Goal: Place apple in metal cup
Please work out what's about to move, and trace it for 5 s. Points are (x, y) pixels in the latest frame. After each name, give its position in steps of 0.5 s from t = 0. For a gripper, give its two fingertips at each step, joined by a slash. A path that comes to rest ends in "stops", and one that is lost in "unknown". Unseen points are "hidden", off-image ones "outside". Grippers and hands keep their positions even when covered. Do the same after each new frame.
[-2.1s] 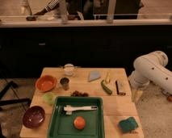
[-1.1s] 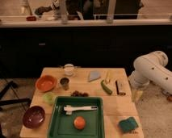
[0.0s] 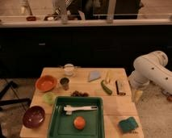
robot's right gripper: (133, 101)/(128, 81) (129, 102)/(116, 84) (127, 105)/(110, 89) (127, 105)/(109, 90) (117, 109)/(99, 96) (113, 113)/(95, 101) (112, 115)/(95, 101) (109, 116)/(91, 103) (103, 120)/(86, 107) (97, 125)/(80, 111) (92, 127)/(75, 115)

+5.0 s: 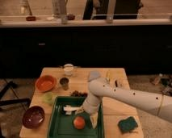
red apple: (80, 123) (80, 123) (80, 123) (80, 123) (80, 123) (80, 123) (80, 122) (82, 118) (82, 110) (82, 103) (82, 103)
robot's right gripper: (92, 127)/(75, 115) (93, 127)/(76, 114) (90, 128)/(75, 113) (88, 129)/(73, 114) (83, 126)/(75, 119) (80, 123)/(79, 122) (80, 122)/(79, 121) (82, 118)/(81, 117) (83, 110)/(82, 109) (82, 103)/(81, 102) (82, 103)/(81, 102)

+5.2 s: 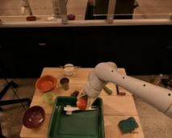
red apple: (82, 103) (82, 101) (82, 95) (79, 90) (78, 87) (78, 86) (78, 83) (77, 79) (74, 77) (70, 76) (66, 77)
robot's right gripper: (82, 103)/(81, 102) (82, 102)/(81, 101) (82, 94)/(81, 94) (80, 90)/(79, 89) (78, 86)/(77, 86) (78, 86)/(77, 86) (78, 84)/(77, 83) (77, 79)/(76, 79) (75, 77)/(74, 77) (70, 76)/(69, 75) (64, 76)/(63, 76)

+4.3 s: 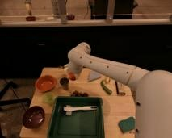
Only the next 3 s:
red apple: (72, 76) (67, 76) (63, 77) stops
robot's right gripper: (72, 76)/(71, 76) (66, 76)/(65, 76) (63, 77)/(62, 77) (63, 77)/(62, 77) (64, 77)/(62, 77) (63, 77)/(62, 77) (67, 79)/(58, 75)

